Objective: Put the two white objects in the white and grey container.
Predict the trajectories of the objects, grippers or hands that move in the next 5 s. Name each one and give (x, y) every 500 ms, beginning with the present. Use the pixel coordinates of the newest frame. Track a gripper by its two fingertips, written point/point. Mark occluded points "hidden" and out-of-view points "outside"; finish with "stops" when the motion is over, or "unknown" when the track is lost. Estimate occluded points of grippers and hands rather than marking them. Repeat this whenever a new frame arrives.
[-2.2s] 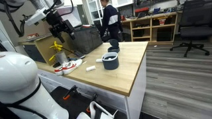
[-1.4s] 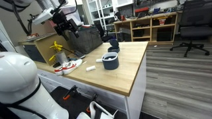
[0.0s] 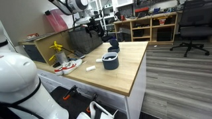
gripper: (99, 37)/(92, 37) (99, 43)/(92, 43) (97, 48)/(91, 49) (94, 54)/(88, 55) (95, 58)/(88, 59) (95, 58)/(89, 59) (96, 58)/(89, 59) (95, 63)/(89, 62) (93, 70)/(88, 67) (91, 71)/(89, 68) (90, 70)/(89, 69)

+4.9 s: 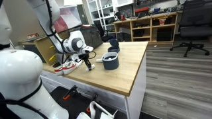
white cylindrical roll: (90, 67) (88, 66) (85, 62) (89, 57) (94, 53) (99, 50) (105, 52) (106, 54) (106, 55) (106, 55) hidden
white and grey container: (110, 61) (110, 61) (110, 61) (110, 61) (110, 61) (110, 61) (110, 61) (110, 61) (110, 61) (102, 61) (89, 62)
gripper: (91, 70)/(90, 69) (89, 69)/(87, 68) (85, 65)/(84, 64) (89, 62)/(87, 62) (95, 55)/(93, 55) (100, 52)/(98, 53) (106, 54)/(104, 55) (106, 55)/(104, 56) (107, 57)/(105, 58) (99, 60)/(94, 61) (86, 66)/(83, 65)

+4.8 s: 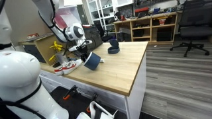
white and grey container: (92, 61) (85, 63) (87, 65) (88, 67) (93, 75) stops
gripper: (90, 65)/(86, 65) (83, 69)/(82, 69) (87, 69)/(87, 69) (87, 62)/(87, 62) (86, 59)/(86, 59) (88, 60)/(88, 60) (85, 61)/(85, 61) (77, 66)/(77, 66) (72, 61)/(72, 61) (70, 64)/(70, 64) (80, 65)/(80, 65)

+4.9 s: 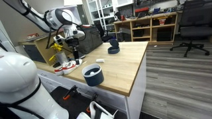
white cylindrical roll: (92, 74) (92, 74) hidden hidden hidden (96, 66) stops
white and grey container: (93, 75) (93, 75) (95, 71) (97, 67) (99, 66) (98, 68) stops
gripper: (78, 64)/(78, 64) (93, 67)/(93, 67) (99, 67)/(99, 67) (97, 66)/(97, 66) (95, 68)/(95, 68) (93, 63)/(93, 63) (90, 61)/(90, 61) (90, 61)/(89, 61) (92, 57)/(89, 56) (99, 56)/(96, 54) (100, 60)/(97, 57)

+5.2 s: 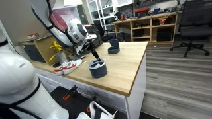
white cylindrical roll: (97, 66) (98, 66) (103, 64) (109, 62) (111, 59) (107, 57) hidden hidden hidden hidden hidden
white and grey container: (98, 68) (99, 68) (104, 66) (109, 63) (113, 61) (109, 58) stops
gripper: (100, 61)/(97, 57) (102, 61)/(100, 59) (104, 58)/(104, 57) (110, 56)/(110, 55) (113, 54)/(113, 54) (106, 52)/(105, 51) (104, 47)/(101, 45) (98, 40)/(95, 37) (93, 44)/(91, 40) (96, 50)/(95, 47) (99, 57)/(98, 54)

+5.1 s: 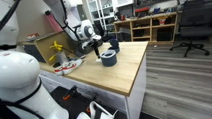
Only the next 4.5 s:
white cylindrical roll: (100, 61) (100, 61) (100, 60) (100, 56) (97, 44) (96, 40) (103, 42) (105, 46) (108, 51) (108, 52)
gripper: (99, 58)/(98, 54) (100, 61)/(99, 57) (100, 62)/(99, 59) (100, 58)/(100, 57) (97, 44)/(96, 44) (97, 41)/(95, 41) (106, 43)/(103, 43) (108, 47)/(105, 48) (110, 51)/(107, 52) (110, 53)/(107, 54)

